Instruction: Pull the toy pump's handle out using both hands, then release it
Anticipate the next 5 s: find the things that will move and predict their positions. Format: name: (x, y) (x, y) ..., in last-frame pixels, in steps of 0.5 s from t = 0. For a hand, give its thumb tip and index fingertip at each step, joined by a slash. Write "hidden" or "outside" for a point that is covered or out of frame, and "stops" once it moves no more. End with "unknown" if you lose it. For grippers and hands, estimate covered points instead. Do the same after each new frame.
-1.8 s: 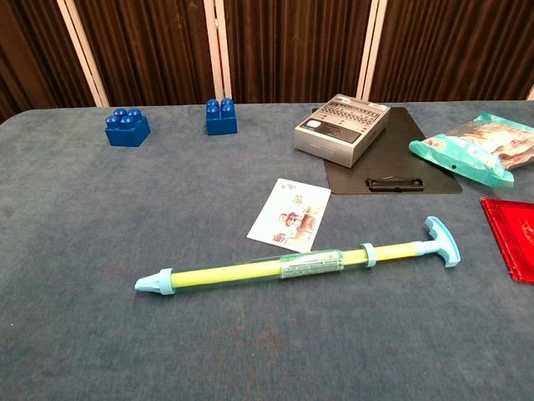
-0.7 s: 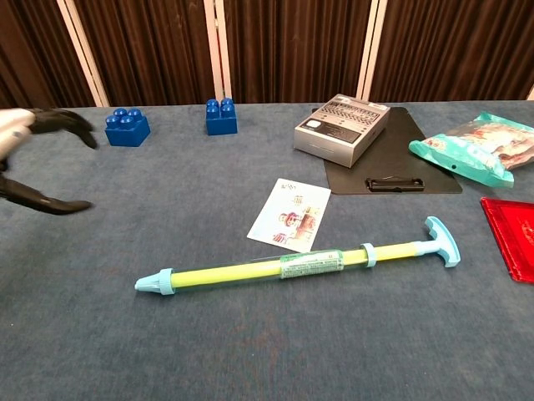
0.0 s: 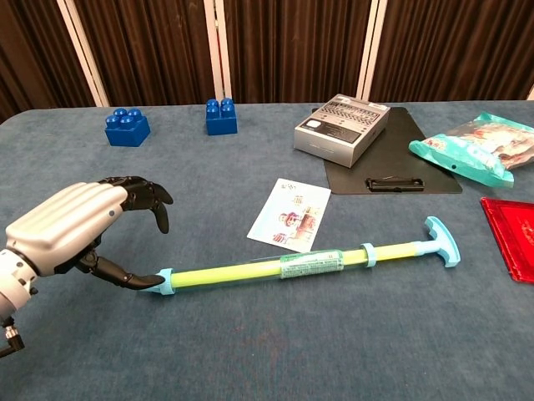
blue and yellow toy pump: (302, 264) (308, 260) (301, 244) (297, 233) (297, 233) (294, 234) (298, 232) (309, 236) (319, 246) (324, 249) (325, 247)
left robot hand: (164, 279)/(165, 231) (189, 296)/(188, 251) (187, 282)/(182, 252) (185, 273)/(178, 253) (185, 272)/(177, 252) (180, 269)/(172, 248) (187, 272)/(179, 251) (196, 280)/(188, 258) (202, 289)/(195, 265) (206, 292)/(198, 267) (209, 292)/(201, 267)
right robot hand: outside outside outside outside outside (488, 257)/(473, 230) (440, 268)/(425, 242) (400, 252)/(385, 228) (395, 231)/(379, 207) (405, 228)/(388, 206) (415, 231)/(398, 209)

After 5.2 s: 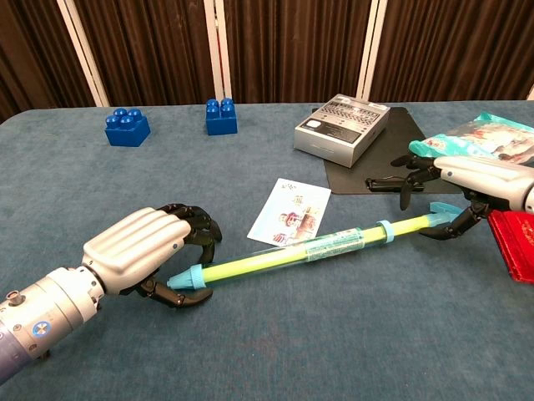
blue and yellow toy pump: (325, 246) (330, 245) (334, 246) (335, 225) (333, 196) (332, 175) (334, 163) (340, 156) (351, 165) (352, 203) (352, 218)
left robot hand: (211, 292)/(203, 267) (217, 290)/(208, 267) (218, 292)/(209, 268) (200, 278)/(192, 254) (177, 256)/(167, 232) (158, 243)/(148, 219) (151, 237)/(140, 213) (146, 230)/(135, 206) (144, 224)/(135, 191) (125, 229)/(126, 148) outside
right robot hand: (419, 231)/(403, 209) (428, 233)/(422, 216) (432, 233)/(438, 215) (452, 207)/(462, 186) (472, 173)/(485, 150) (490, 146)/(506, 121) (509, 129)/(525, 103) (523, 116)/(532, 90) (529, 129)/(532, 100) (532, 171)/(520, 118) outside

